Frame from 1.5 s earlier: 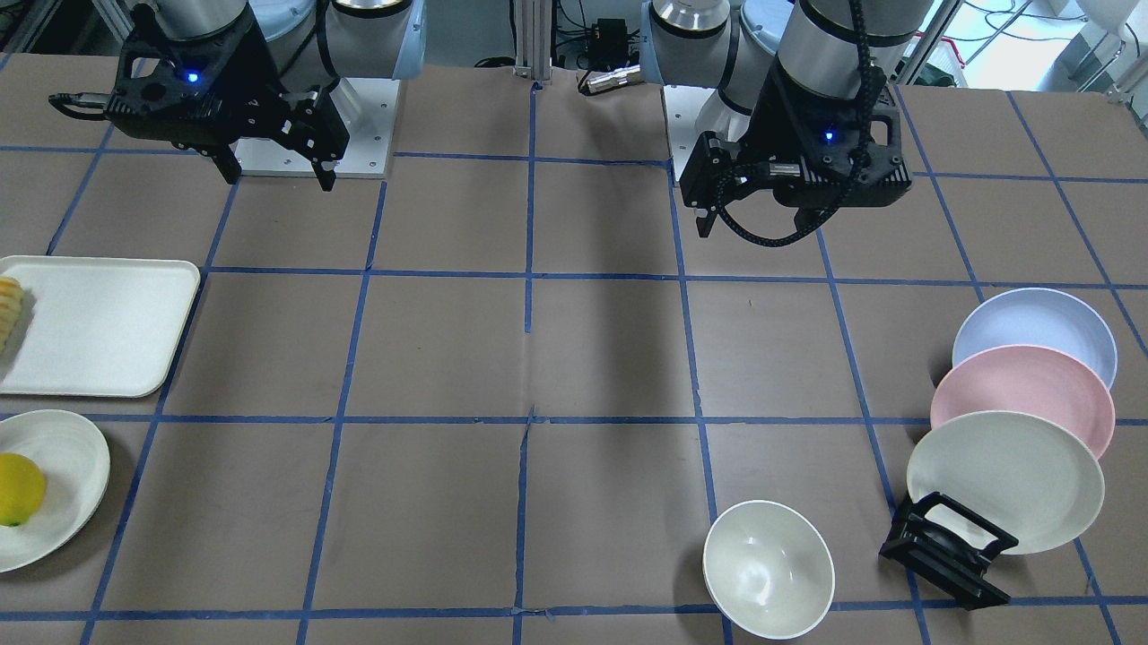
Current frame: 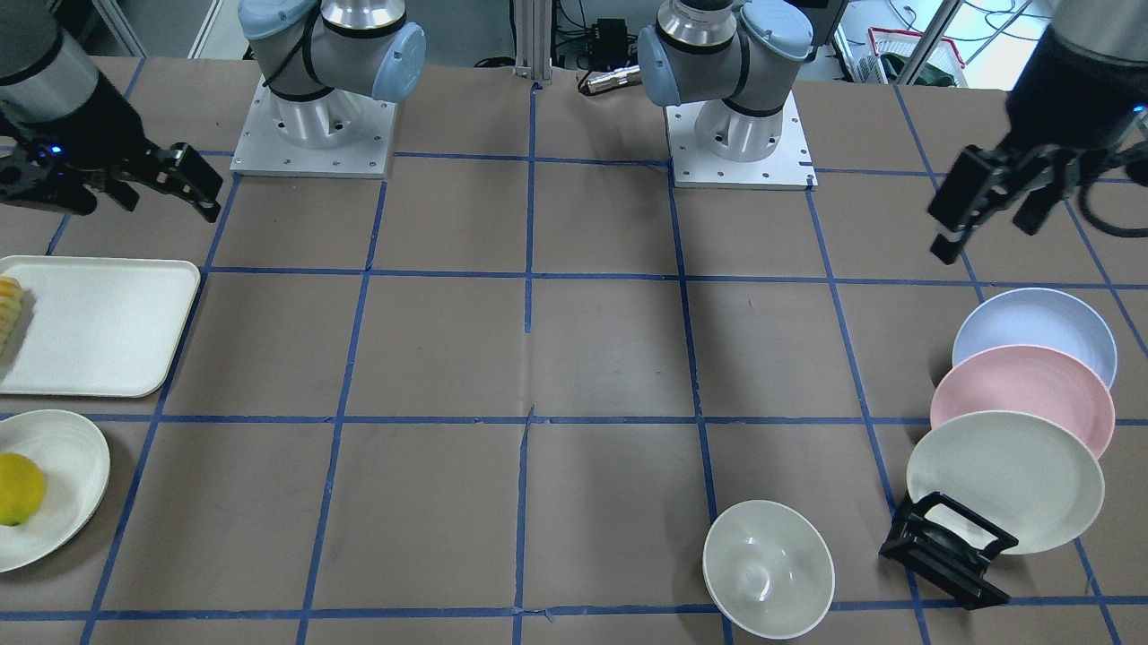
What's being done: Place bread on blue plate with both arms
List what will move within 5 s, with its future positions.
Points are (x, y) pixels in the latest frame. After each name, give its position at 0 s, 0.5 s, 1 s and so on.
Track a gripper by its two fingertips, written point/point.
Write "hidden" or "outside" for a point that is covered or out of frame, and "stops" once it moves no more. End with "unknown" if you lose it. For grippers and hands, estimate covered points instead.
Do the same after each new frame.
ridged yellow bread: (2, 315) (2, 315) (2, 315) (2, 315) (2, 315) (2, 315) (2, 307) (3, 296) (28, 285) (76, 272) (144, 256)
blue plate: (1035, 344) (1035, 344) (1035, 344) (1035, 344) (1035, 344) (1035, 344) (1042, 341) (1051, 337) (1093, 306) (1115, 276) (1011, 301)
robot's left gripper: (1020, 230)/(945, 257) outside/(1133, 252) (1146, 240)/(1126, 284) (1129, 259)/(1102, 304) (1110, 284)/(1087, 325) (1093, 303)/(1084, 318) (1081, 305)/(1078, 310) (1084, 300)/(1084, 300) (1130, 266)/(1130, 266) outside outside
robot's right gripper: (209, 214)/(134, 204) (66, 200)/outside outside outside (5, 313)/outside (13, 321)/outside (4, 322)/outside outside (33, 283)/(26, 283) (84, 268)/(76, 267) (158, 251)/(150, 250)

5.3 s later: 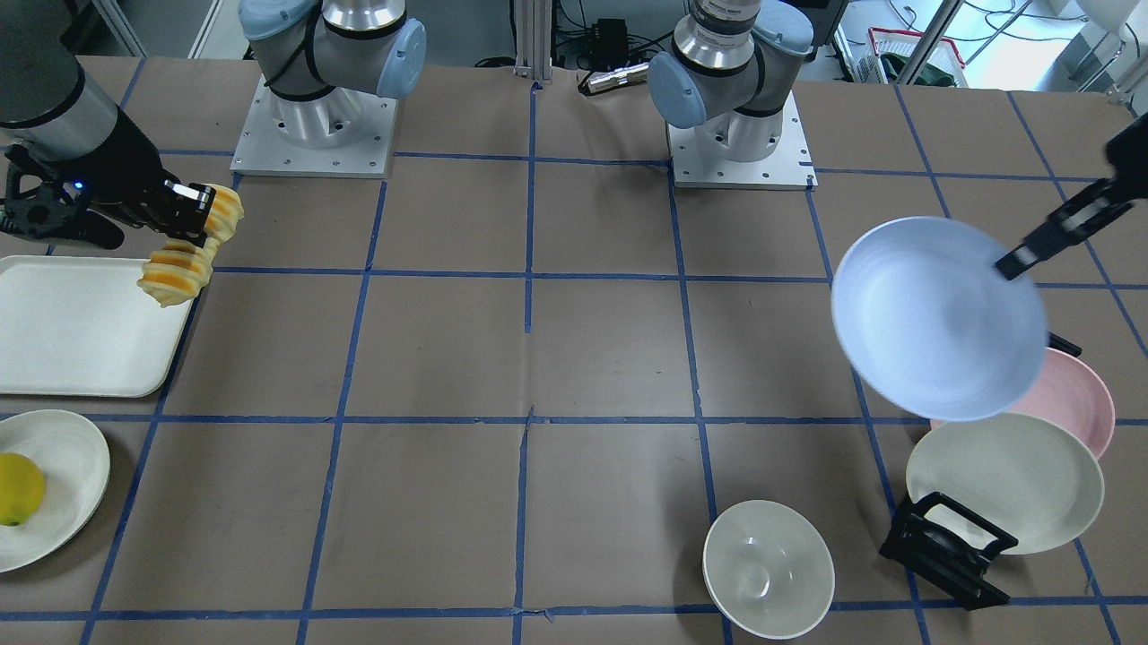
ridged yellow bread: (190, 245) (212, 245) (236, 259) (275, 286) (360, 333) (444, 379) (496, 406) (509, 412) stops
blue plate: (940, 317) (679, 384) (551, 408) (515, 409) stops
robot's left gripper: (1011, 268)/(1011, 268) (719, 386)/(719, 386) (598, 392)/(598, 392) (585, 402)/(584, 402) (628, 410)/(587, 410) (733, 344)/(664, 351) (804, 235)/(726, 246) (813, 184)/(732, 195) (812, 177)/(732, 188) (811, 179)/(731, 189) (815, 192)/(733, 200)
robot's right gripper: (201, 243)/(192, 242) (224, 241)/(216, 240) (235, 245)/(227, 245) (284, 281)/(276, 281) (367, 327)/(359, 327) (456, 380)/(448, 380) (505, 393)/(498, 394) (523, 400)/(514, 400) (544, 397)/(488, 398) (501, 384)/(429, 382) (365, 302)/(287, 291)

